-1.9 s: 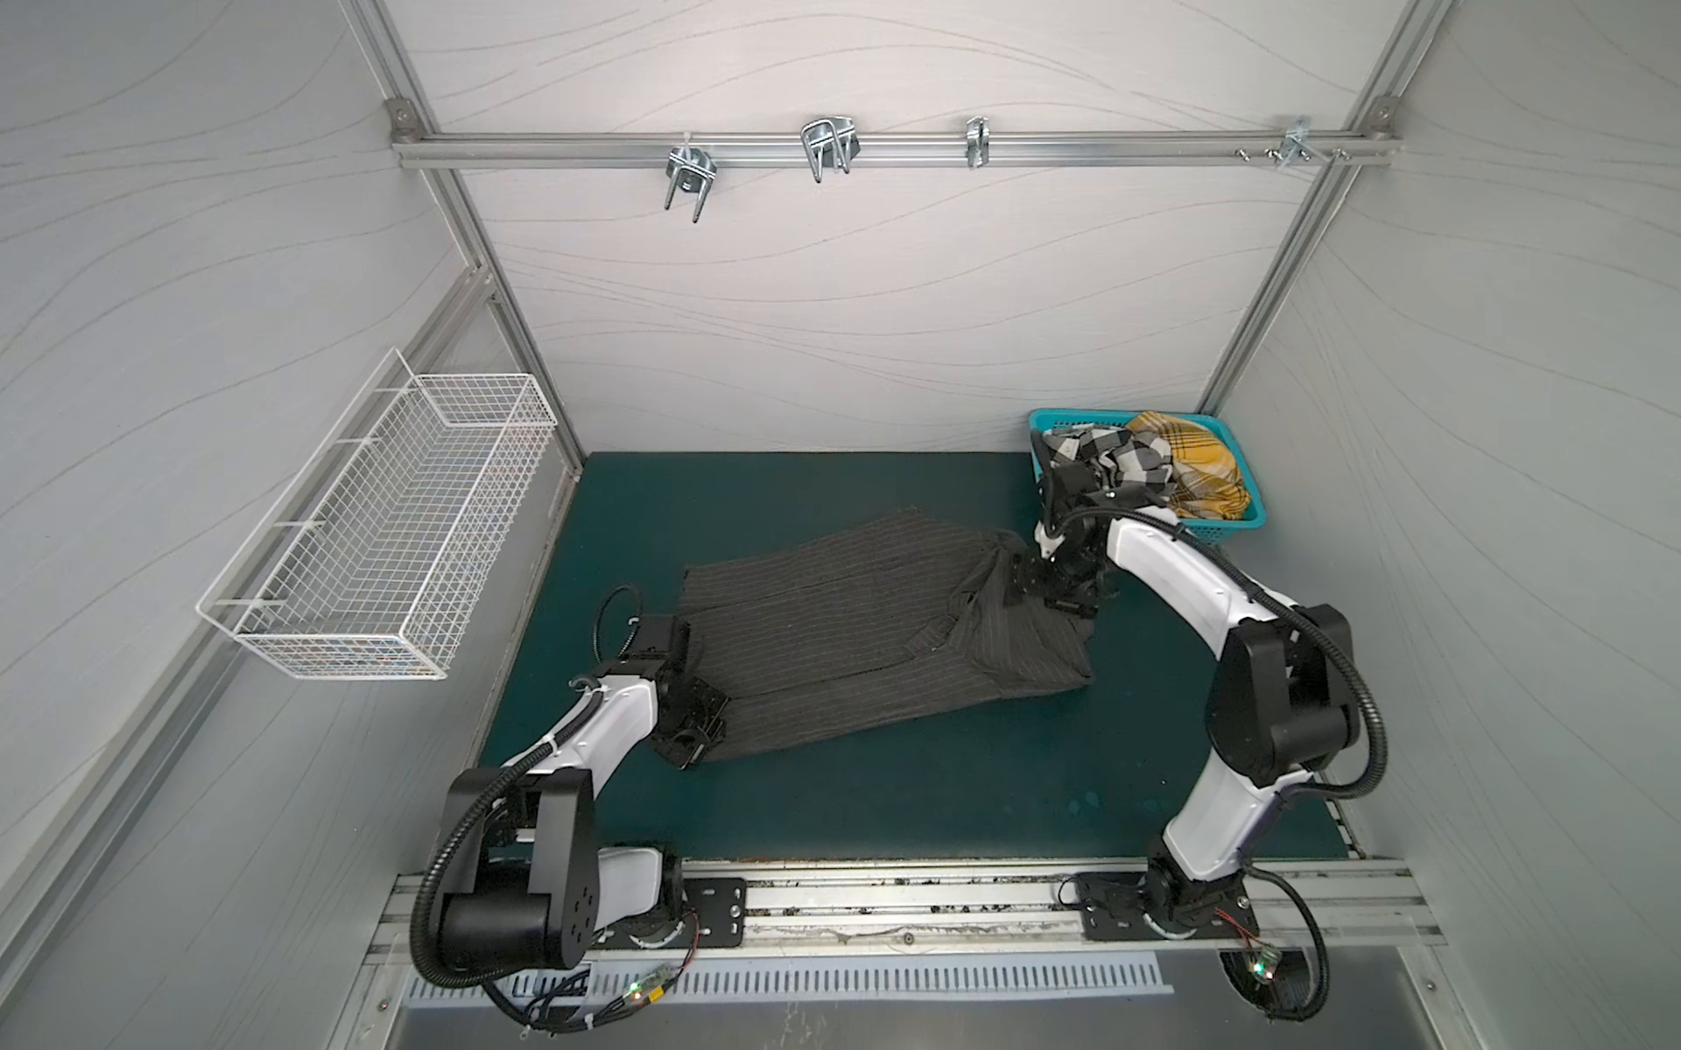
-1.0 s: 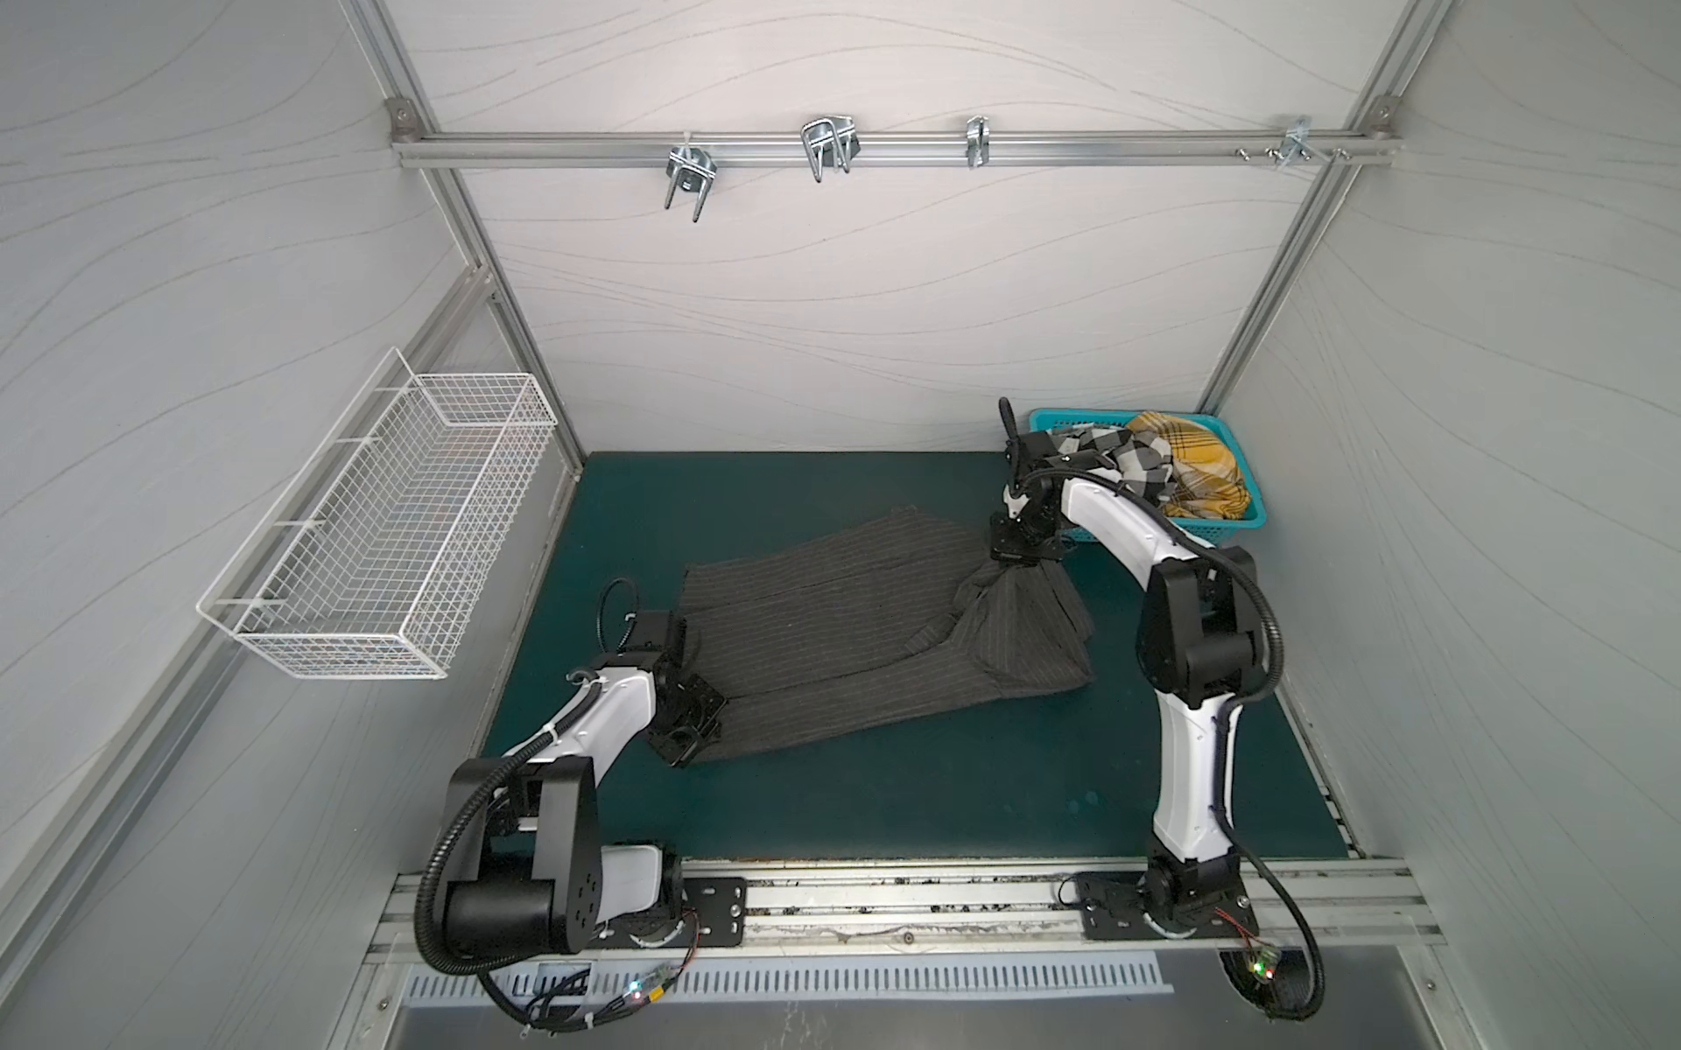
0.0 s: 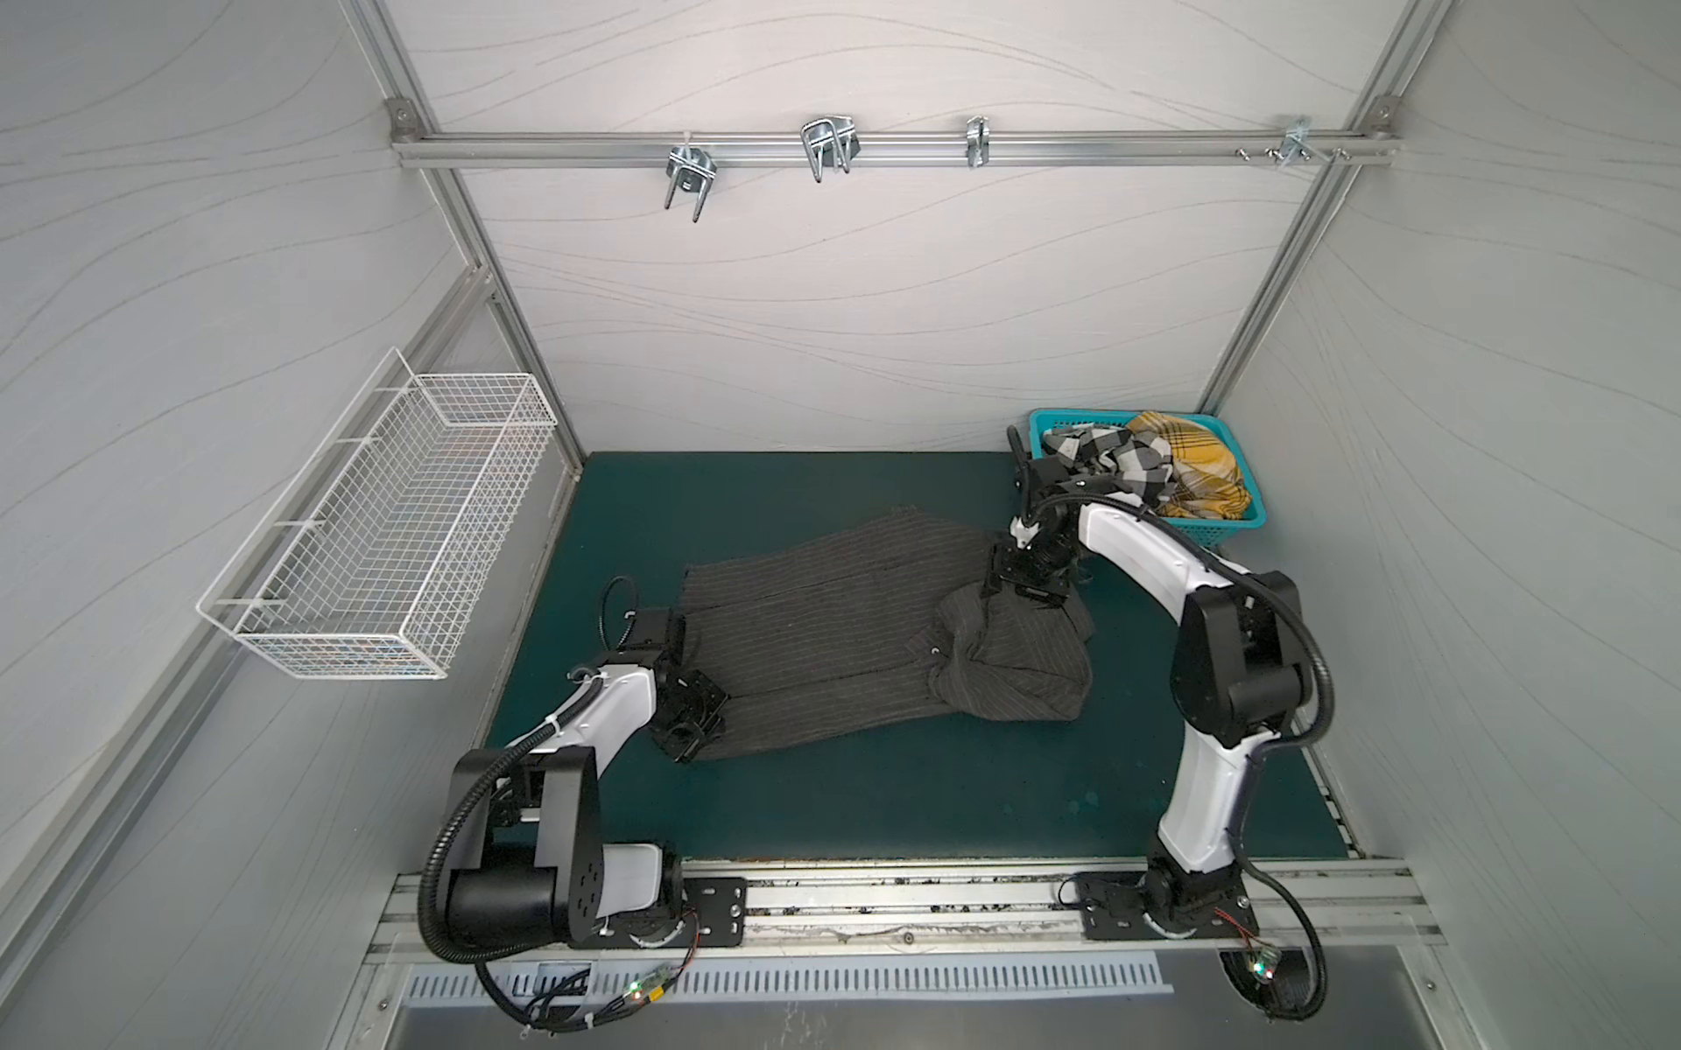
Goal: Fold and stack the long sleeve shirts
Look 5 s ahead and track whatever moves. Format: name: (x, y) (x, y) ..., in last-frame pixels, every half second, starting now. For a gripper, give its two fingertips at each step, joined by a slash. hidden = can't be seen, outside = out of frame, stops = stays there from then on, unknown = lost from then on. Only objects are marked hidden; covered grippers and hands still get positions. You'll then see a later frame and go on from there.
dark grey pinstriped shirt: (877, 633) (877, 633) (877, 633) (877, 633) (877, 633) (876, 633) (870, 633) (862, 630) (852, 625) stops
left gripper: (712, 738)/(688, 759) (712, 738)/(688, 759) (712, 738)/(688, 759) (729, 718)/(702, 742) (824, 635)/(782, 663) (936, 617)/(898, 621) (971, 635)/(939, 639) (968, 631)/(935, 639) (952, 615)/(920, 623) (921, 583)/(890, 590) (906, 583)/(875, 593)
right gripper: (990, 583)/(1024, 601) (977, 606)/(990, 617) (990, 559)/(998, 564) (886, 654)/(901, 663) (1017, 634)/(1047, 648) (1020, 682)/(1047, 693) (1030, 690)/(1055, 702) stops

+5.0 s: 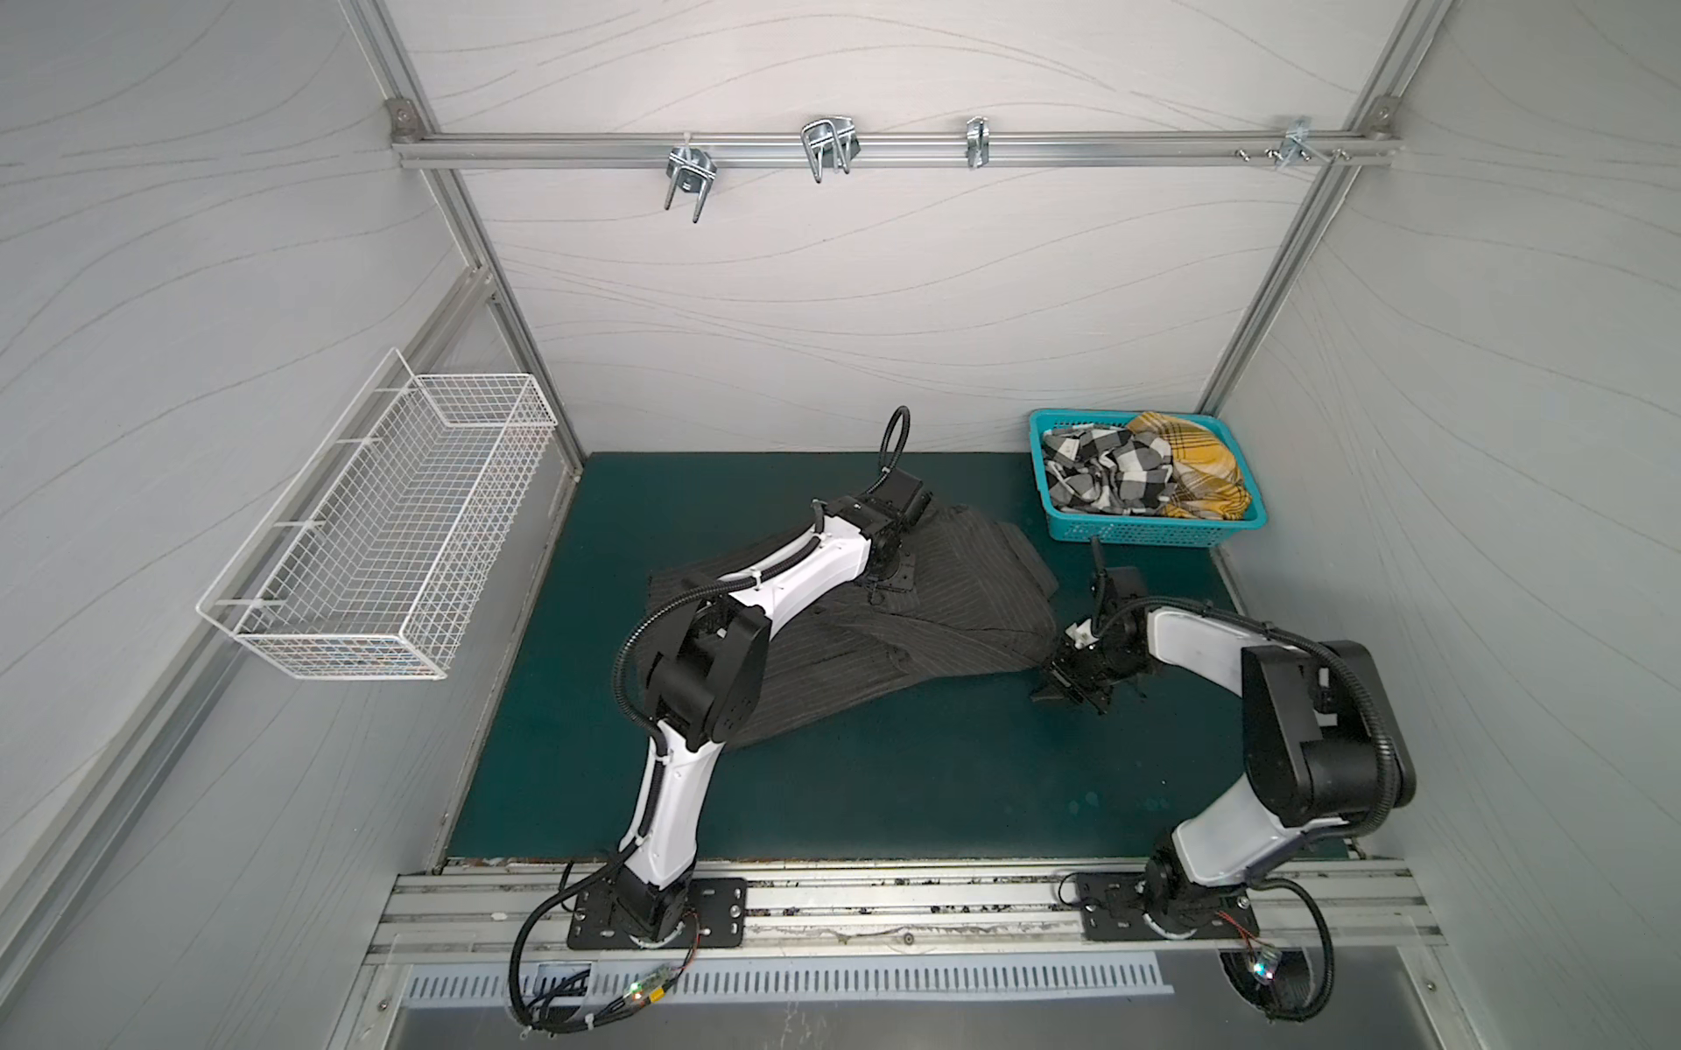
left gripper: (906, 583)/(875, 593) (930, 607)/(899, 615) (922, 593)/(897, 598) (900, 556)/(889, 560) (855, 563)/(847, 567) (804, 582)/(796, 586) (753, 600)/(746, 605) (701, 639)/(693, 645) (678, 665)/(670, 670) (677, 676)/(659, 698) (678, 687)/(661, 710)
right gripper: (1035, 693)/(1061, 706) (1035, 693)/(1061, 706) (1037, 693)/(1063, 706) (1031, 670)/(1051, 687) (1030, 656)/(1049, 679) (1031, 645)/(1050, 675) (1032, 635)/(1050, 670) (1039, 610)/(1048, 623) (1007, 576)/(1014, 584) (996, 574)/(1006, 584) (992, 578)/(1006, 590)

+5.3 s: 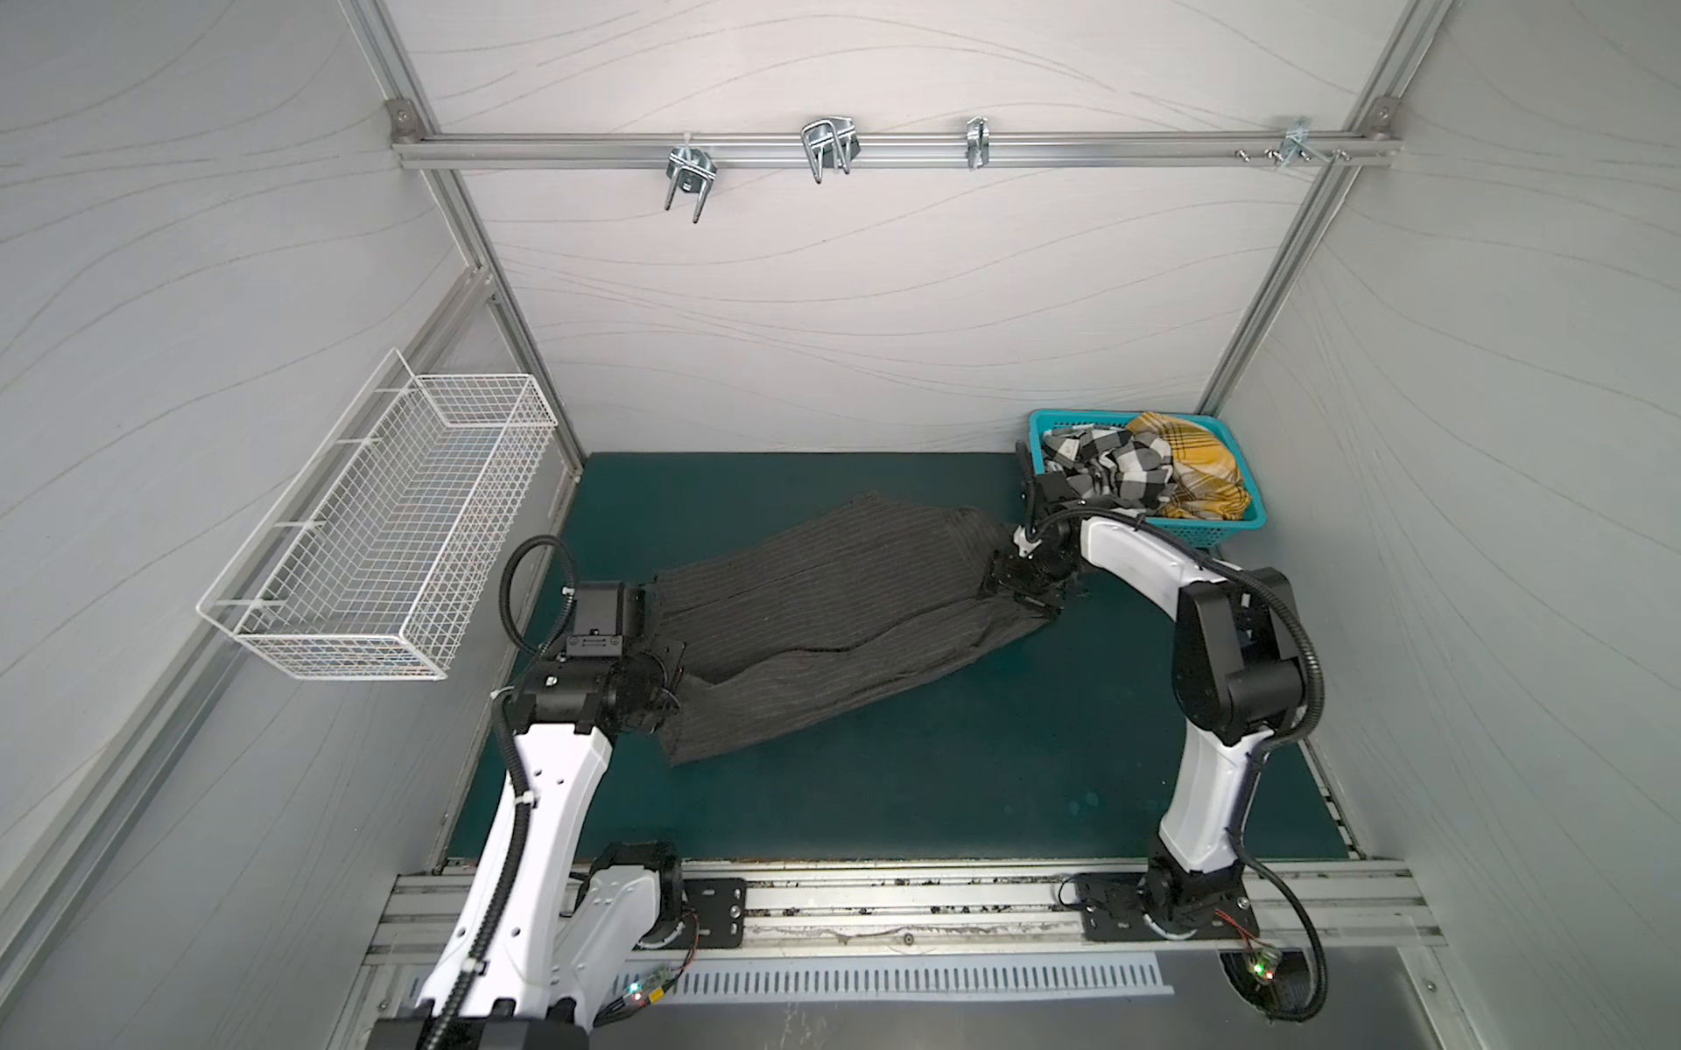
left gripper: (675, 701)/(667, 709) (675, 703)/(667, 711) (670, 703)/(662, 711) (662, 714)/(654, 722) (663, 715)/(655, 723) (664, 717)/(657, 724) (665, 717)/(657, 724) (668, 717)/(660, 724) (671, 717)/(663, 724) (670, 721)/(662, 730) (664, 733)/(654, 745)
right gripper: (988, 583)/(1006, 596) (1003, 585)/(1017, 596) (1006, 588)/(1019, 598) (1003, 588)/(1017, 598) (996, 578)/(1011, 590) (990, 571)/(1005, 584) (988, 576)/(1004, 589) (991, 570)/(1006, 583) (994, 563)/(1007, 576) (995, 583)/(1007, 595) (992, 643)/(1004, 652)

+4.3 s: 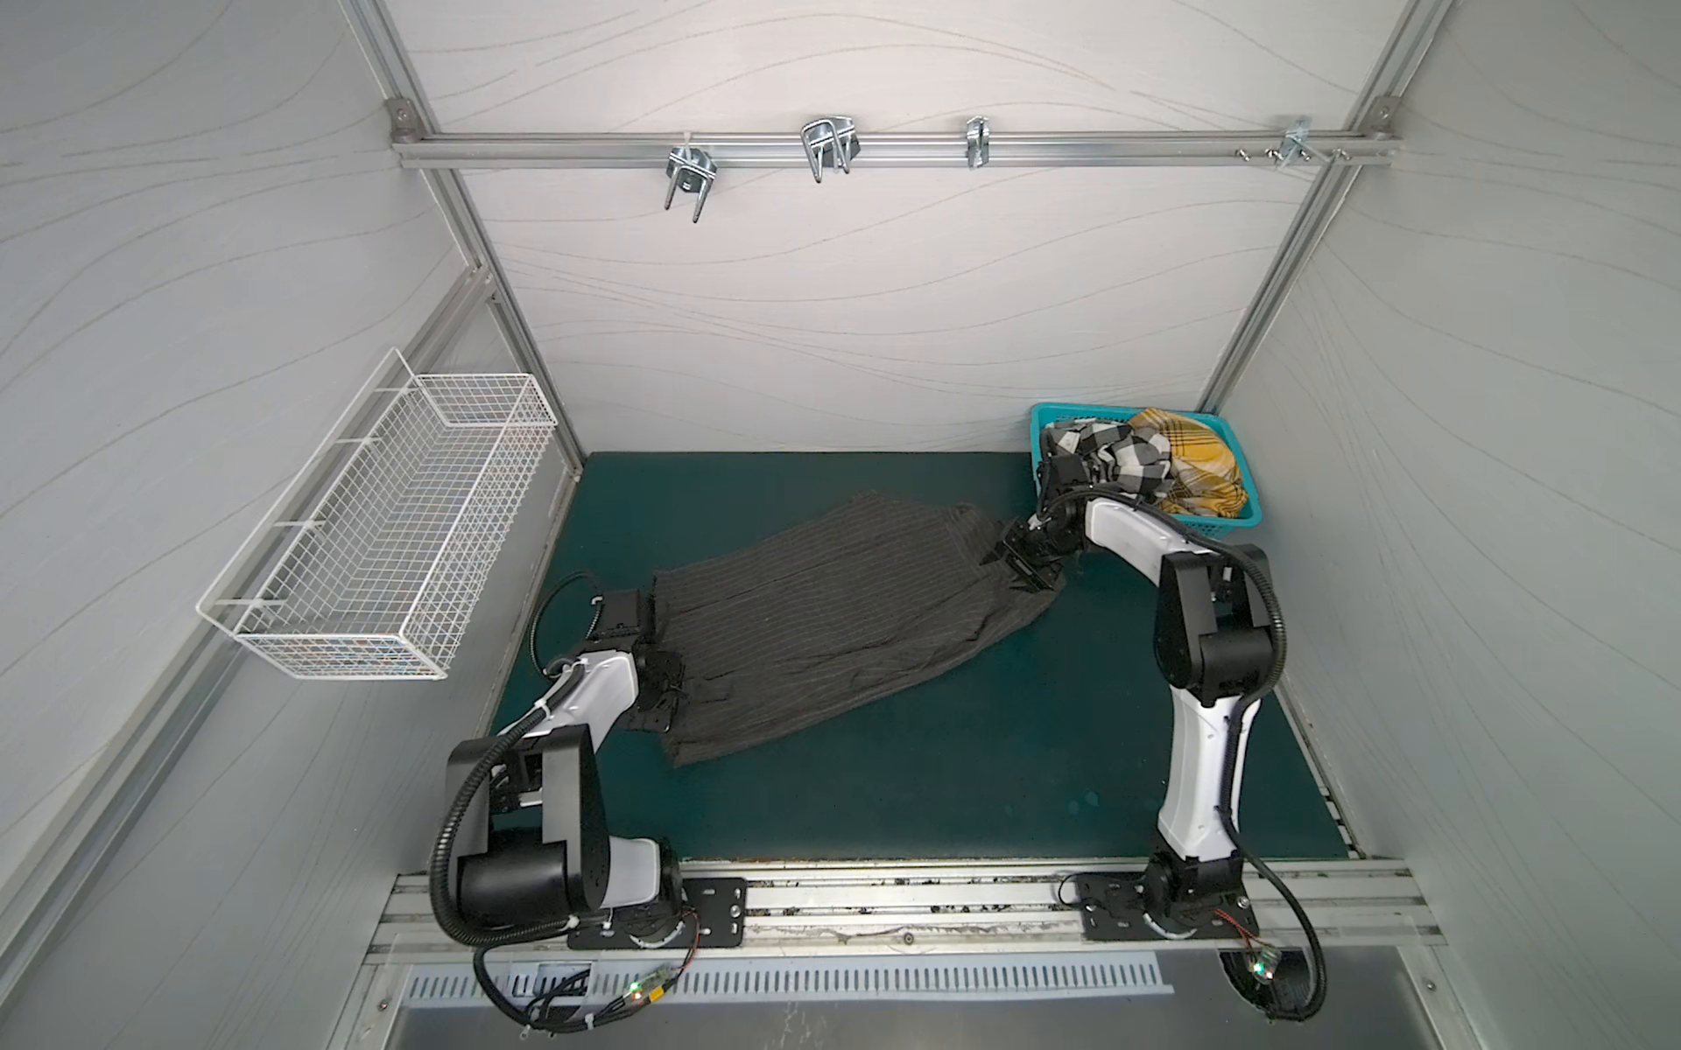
dark grey pinstriped shirt: (840, 617) (839, 636) (838, 655) (844, 670) (848, 680) (854, 679) stops
left gripper: (672, 717)/(664, 724) (666, 729)/(657, 739) (660, 740)/(650, 753) (671, 708)/(646, 737) (684, 686)/(645, 732) (689, 690)/(651, 734) (693, 688)/(658, 730) (705, 699)/(670, 737) (717, 716)/(682, 750) stops
right gripper: (995, 559)/(1009, 572) (993, 619)/(1005, 630) (991, 678)/(1001, 687) (990, 699)/(1014, 703) (989, 718)/(1023, 714) (978, 717)/(1011, 714) (966, 709)/(998, 707) (941, 715)/(969, 712) (908, 733)/(932, 726) (898, 739)/(925, 731) (895, 748)/(922, 739)

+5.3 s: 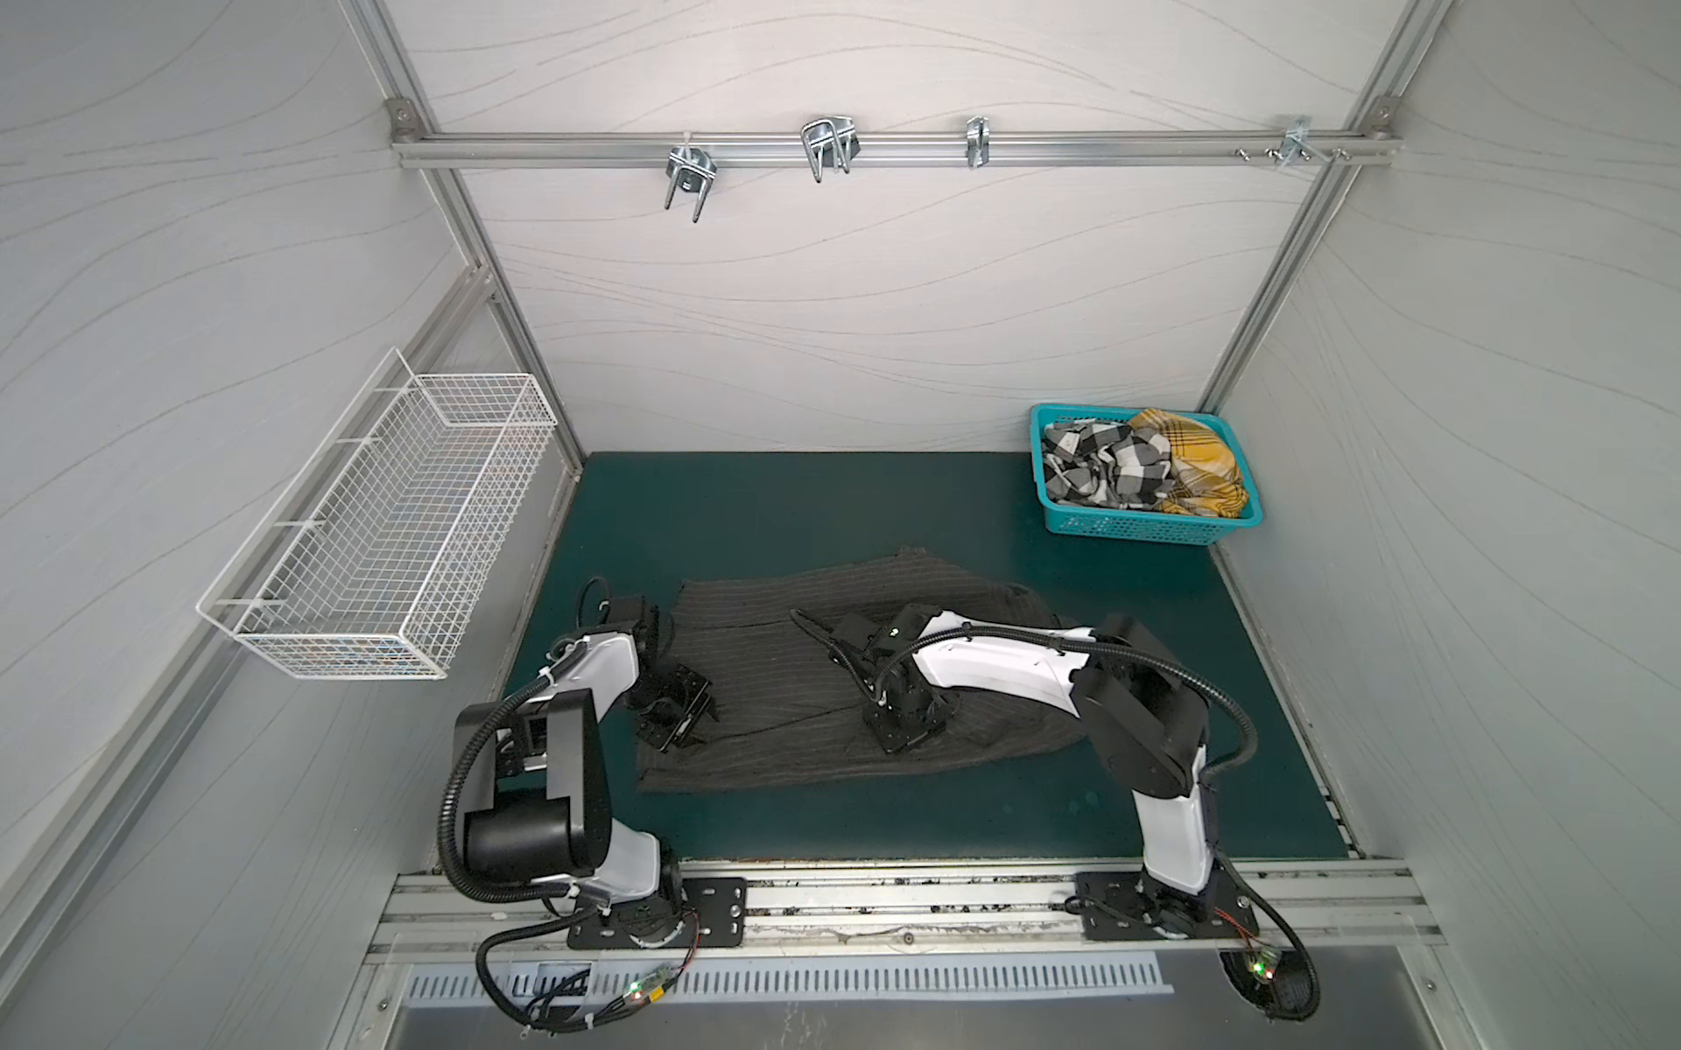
left gripper: (712, 714)/(664, 751) (712, 714)/(664, 749) (712, 714)/(664, 748) (707, 698)/(664, 735) (704, 675)/(662, 722) (709, 535)/(662, 570) (709, 535)/(659, 562) (707, 551)/(662, 577) (707, 564)/(667, 601) (697, 587)/(669, 612) (687, 610)/(672, 623)
right gripper: (890, 751)/(919, 740) (902, 761)/(929, 748) (909, 769)/(935, 756) (953, 711)/(988, 703) (943, 701)/(982, 693) (1003, 549)/(1035, 570) (985, 562)/(1024, 575) (990, 570)/(1030, 583) (998, 551)/(1038, 567) (999, 559)/(1029, 570) (1000, 567)/(1020, 574)

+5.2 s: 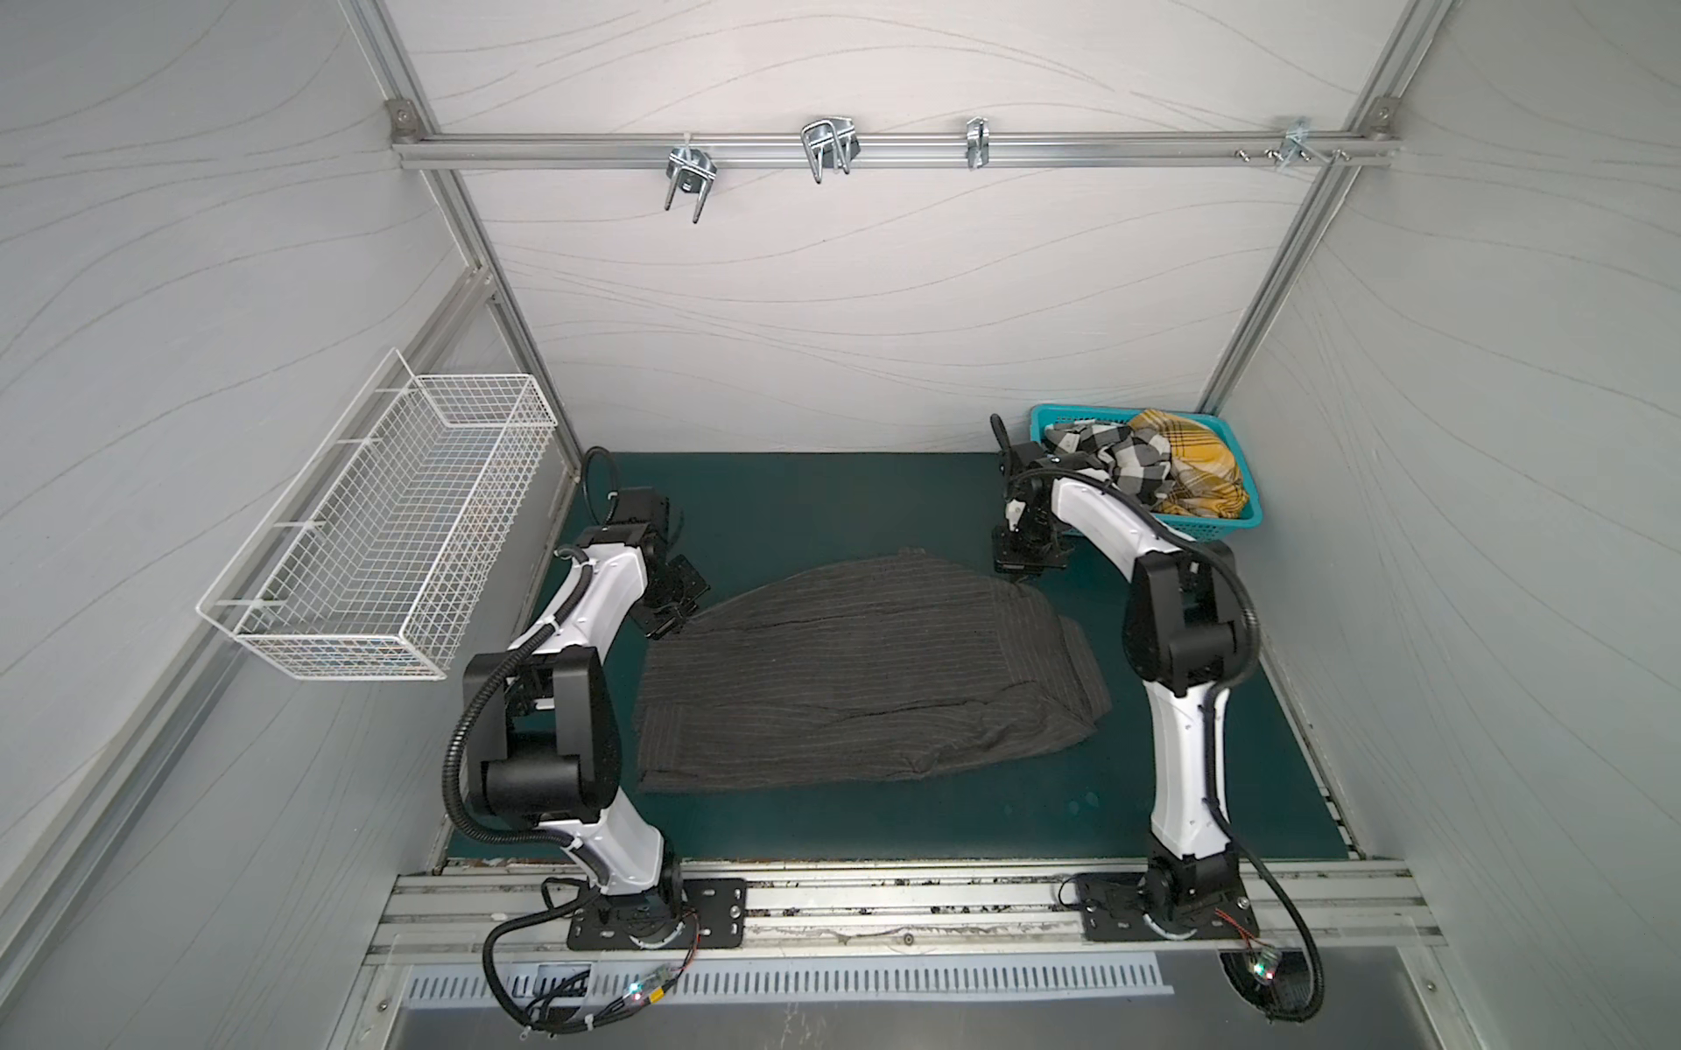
left gripper: (683, 619)/(672, 627) (672, 656)/(658, 667) (680, 698)/(654, 722) (681, 699)/(654, 725) (682, 700)/(654, 727) (683, 701)/(654, 727) (685, 700)/(655, 727) (688, 698)/(657, 727) (675, 677)/(664, 685) (678, 596)/(670, 604) (704, 567)/(696, 575)
right gripper: (1001, 570)/(1017, 575) (993, 640)/(1013, 646) (978, 589)/(1015, 594) (951, 631)/(988, 629) (953, 624)/(990, 625) (939, 626)/(975, 623) (919, 646)/(946, 641) (898, 669)/(914, 664) (932, 625)/(943, 625) (988, 535)/(998, 538) (985, 525)/(995, 528)

